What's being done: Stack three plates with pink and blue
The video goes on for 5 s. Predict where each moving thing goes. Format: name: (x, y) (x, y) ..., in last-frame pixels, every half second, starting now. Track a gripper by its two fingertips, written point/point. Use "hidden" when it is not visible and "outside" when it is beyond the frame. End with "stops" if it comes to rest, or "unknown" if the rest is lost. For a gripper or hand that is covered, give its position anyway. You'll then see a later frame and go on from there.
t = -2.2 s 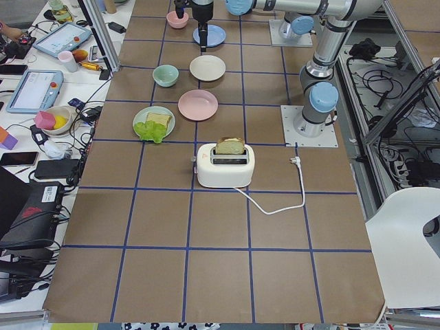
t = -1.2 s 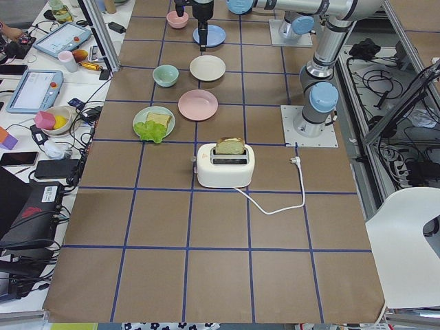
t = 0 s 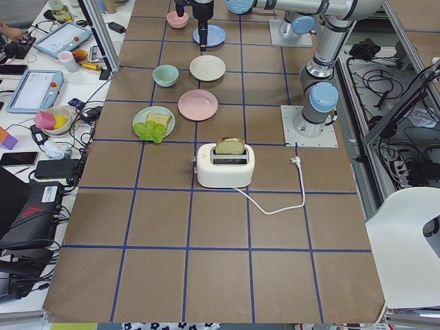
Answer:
pink plate: (198, 105) (198, 105) (198, 105) (198, 105) (198, 105) (198, 105) (198, 105) (198, 105) (197, 105) (196, 102) (197, 88)
robot's left gripper: (203, 52)/(202, 38) (203, 51)/(203, 37) (205, 51)/(204, 37) (204, 52)/(203, 38) (203, 57)/(202, 43) (196, 76)/(194, 63) (191, 93)/(190, 81) (194, 97)/(193, 87) (194, 98)/(193, 94) (193, 94)/(193, 92) (195, 83)/(195, 82)
robot's right gripper: outside outside outside outside outside outside outside outside (211, 9)/(210, 0) stops

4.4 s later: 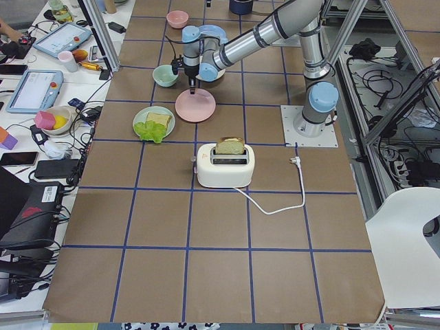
pink plate: (195, 105) (197, 91) (198, 76) (202, 70) (206, 66) (209, 63) (208, 65) stops
blue plate: (209, 36) (209, 36) (209, 36) (209, 36) (209, 36) (209, 36) (209, 35) (208, 35) (207, 34) (206, 30) (204, 25)
robot's left gripper: (193, 94)/(193, 93) (195, 87)/(195, 86) (197, 65)/(197, 65) (201, 56)/(201, 56) (208, 52)/(208, 51) (207, 53)/(206, 52) (203, 53)/(202, 48) (192, 44)/(190, 35) (186, 47)/(184, 34) (188, 42)/(184, 27) (199, 49)/(195, 35)
robot's right gripper: (209, 9)/(209, 0) (210, 6)/outside (209, 14)/(209, 5) (212, 25)/(211, 17) (210, 28)/(209, 22) (207, 29)/(207, 24) (207, 29)/(207, 25) (207, 28)/(207, 27) (207, 26)/(207, 25) (205, 21)/(205, 20) (204, 17)/(204, 17)

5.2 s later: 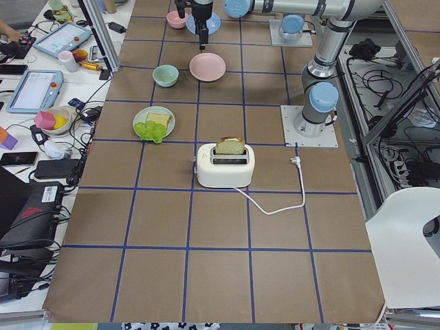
blue plate: (203, 23) (203, 28) (202, 33) (201, 38) (202, 45) (204, 53) (205, 58) (206, 61) (206, 63) stops
robot's right gripper: (203, 14)/(203, 13) (200, 14)/(200, 14) (201, 20)/(201, 20) (203, 27)/(203, 26) (204, 35)/(204, 35) (206, 43)/(207, 42) (208, 47)/(208, 46) (209, 50)/(209, 49) stops

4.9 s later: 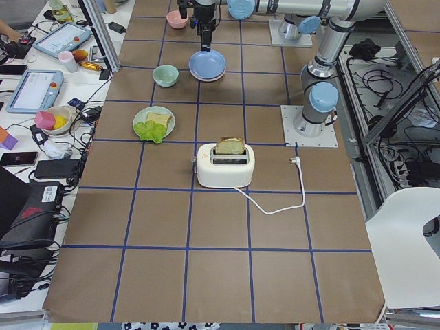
robot's right gripper: (210, 53)/(210, 52) (209, 53)/(209, 49) (206, 48)/(207, 40) (203, 39)/(203, 29) (208, 24)/(207, 15) (213, 17)/(212, 8) (218, 11)/(216, 1) (218, 0)/outside outside stops

